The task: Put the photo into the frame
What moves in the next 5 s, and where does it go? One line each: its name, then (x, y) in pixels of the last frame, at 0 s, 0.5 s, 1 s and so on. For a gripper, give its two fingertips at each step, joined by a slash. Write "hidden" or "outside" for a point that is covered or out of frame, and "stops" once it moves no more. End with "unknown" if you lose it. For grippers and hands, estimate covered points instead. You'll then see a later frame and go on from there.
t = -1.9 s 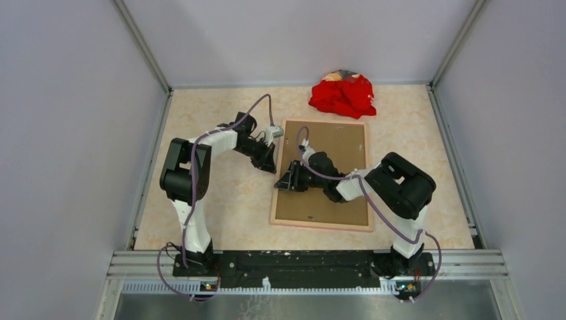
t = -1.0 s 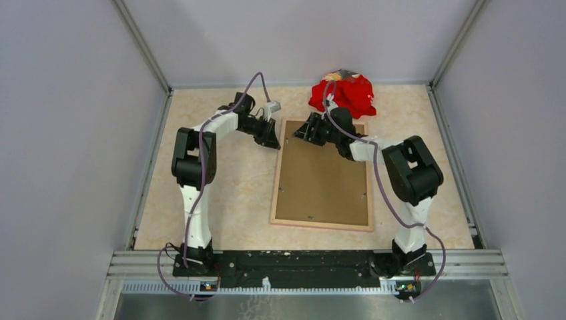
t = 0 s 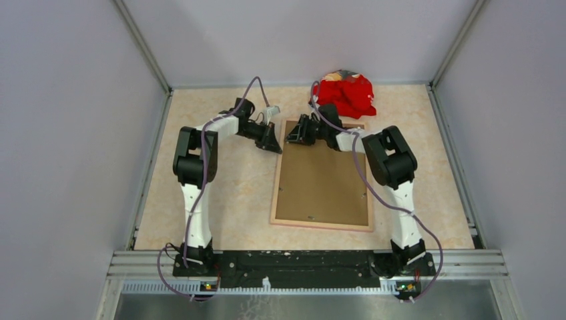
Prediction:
wooden picture frame: (324, 173) (324, 173) (324, 173) (324, 173) (324, 173) (324, 173) (324, 173) (324, 173) (322, 174) (312, 174) (298, 171)
robot's left gripper: (282, 152)/(282, 152) (274, 148)/(276, 149) (277, 152)/(279, 153) (279, 154)/(280, 154) (279, 154)/(280, 154) (279, 154)/(280, 154) (279, 154)/(280, 154) (277, 157)/(278, 158) (271, 179)/(272, 180) (268, 200)/(268, 202) (266, 185)/(267, 198)
robot's right gripper: (285, 139)/(289, 141) (284, 139)/(288, 140) (284, 139)/(288, 140) (284, 139)/(287, 140) (283, 139)/(285, 140) (283, 140)/(285, 140) (281, 138)/(286, 140) (326, 122)/(345, 128) (359, 137)/(377, 149) (308, 121)/(326, 129) (298, 116)/(318, 123)

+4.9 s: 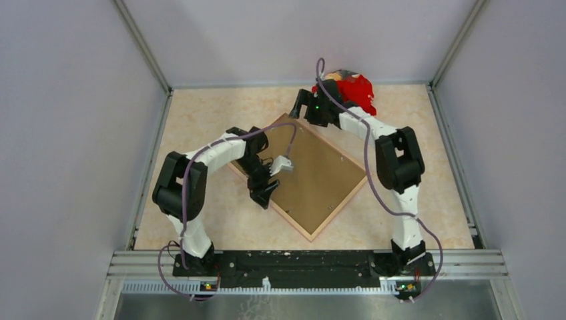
wooden picture frame: (298, 171) (298, 171) (299, 171) (303, 175) (310, 179) stops
robot's left gripper: (265, 195)/(267, 207) (240, 123)/(246, 129) (242, 139)/(244, 140) (240, 167)/(241, 170) (241, 158)/(244, 161) (251, 162)/(252, 163) stops
robot's right gripper: (291, 116)/(311, 122) (335, 164)/(357, 173) (340, 186)/(361, 197) (346, 154)/(366, 166) (344, 130)/(364, 140) (287, 150)/(304, 153) (264, 158)/(277, 160) (255, 157)/(265, 159) stops

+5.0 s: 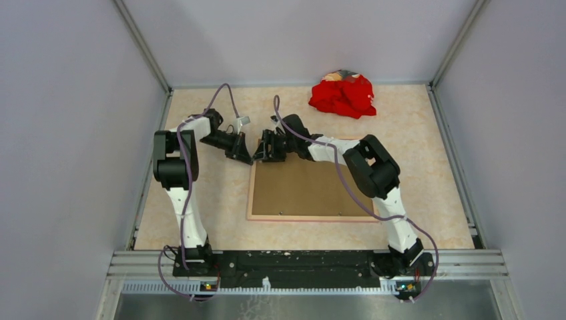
wooden picture frame: (312, 179) (312, 179) (312, 179) (312, 179) (312, 179) (314, 178) (304, 173) (290, 170) (287, 170) (289, 171) (298, 177)
robot's left gripper: (253, 163)/(253, 163) (253, 163)/(253, 163) (253, 163)/(253, 163) (253, 163)/(253, 163) (246, 166)/(247, 167) (249, 183)/(250, 185) (248, 195)/(249, 198) (247, 220)/(249, 226) (246, 172)/(248, 178) (227, 159)/(228, 159) (242, 183)/(243, 183)
robot's right gripper: (253, 159)/(263, 160) (252, 158)/(261, 160) (251, 158)/(259, 160) (251, 158)/(259, 160) (291, 129)/(307, 134) (361, 160)/(380, 174) (338, 135)/(356, 145) (291, 123)/(310, 127) (308, 143)/(330, 146) (323, 182)/(343, 189) (328, 166)/(346, 176)

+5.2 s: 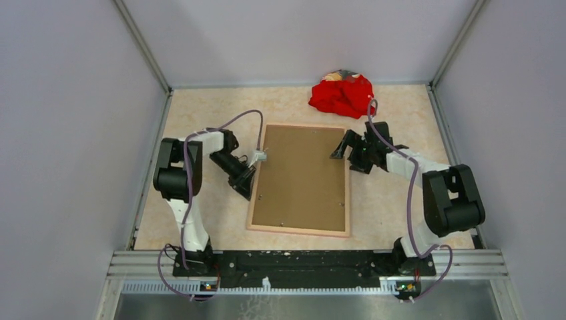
robot's left gripper: (249, 197)/(250, 198) (248, 176)/(250, 178) (254, 180)/(255, 180) stops
robot's right gripper: (331, 157)/(350, 167) (313, 156)/(331, 160) (269, 199)/(286, 197) (253, 200)/(269, 198) (248, 198)/(263, 197) (246, 199)/(261, 198) (245, 198)/(259, 198) (244, 198)/(258, 197) (245, 199)/(259, 198) (250, 203)/(264, 202) (246, 199)/(260, 197)

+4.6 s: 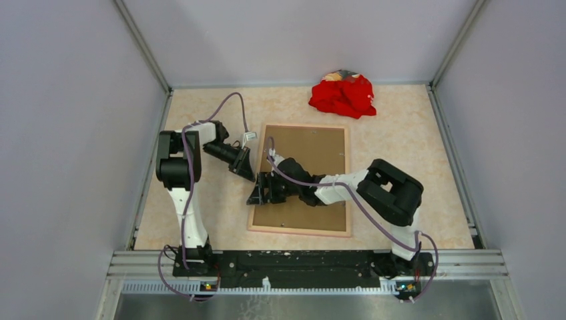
robot's left gripper: (255, 180)/(255, 180) (255, 180)/(255, 180) (255, 180)/(255, 181) (253, 162)/(255, 162) (257, 165)/(258, 165) (258, 166)/(259, 166) (258, 166)/(259, 166) (258, 166)/(259, 166) (256, 168)/(257, 168) (248, 186)/(250, 187) (255, 195)/(257, 197)
robot's right gripper: (248, 201)/(262, 200) (246, 198)/(260, 197) (245, 197)/(258, 196) (272, 154)/(286, 156) (267, 152)/(280, 154) (258, 147)/(269, 151) (256, 146)/(267, 150) (256, 145)/(266, 150) (260, 144)/(274, 150) (344, 136)/(363, 148) (326, 139)/(344, 149)

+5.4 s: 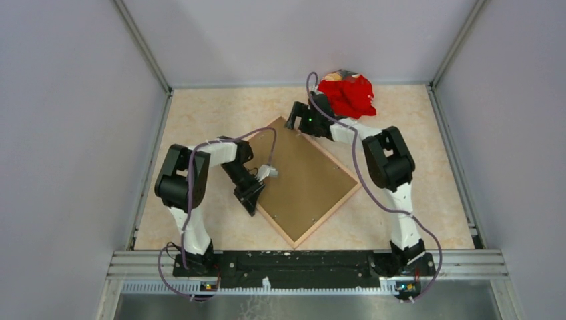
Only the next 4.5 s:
wooden picture frame: (290, 178) (288, 178) (288, 178) (291, 180) (304, 186) (313, 189) stops
robot's left gripper: (253, 212)/(254, 214) (260, 206)/(262, 211) (229, 139)/(233, 141) (230, 155)/(231, 156) (246, 183)/(247, 184) (247, 179)/(250, 180) (253, 179)/(254, 180) stops
robot's right gripper: (285, 127)/(303, 133) (291, 133)/(312, 137) (330, 170)/(352, 177) (332, 194)/(350, 205) (352, 178)/(372, 190) (350, 151)/(371, 158) (291, 162)/(309, 166) (258, 168)/(273, 171) (254, 170)/(267, 173) (250, 168)/(263, 171)

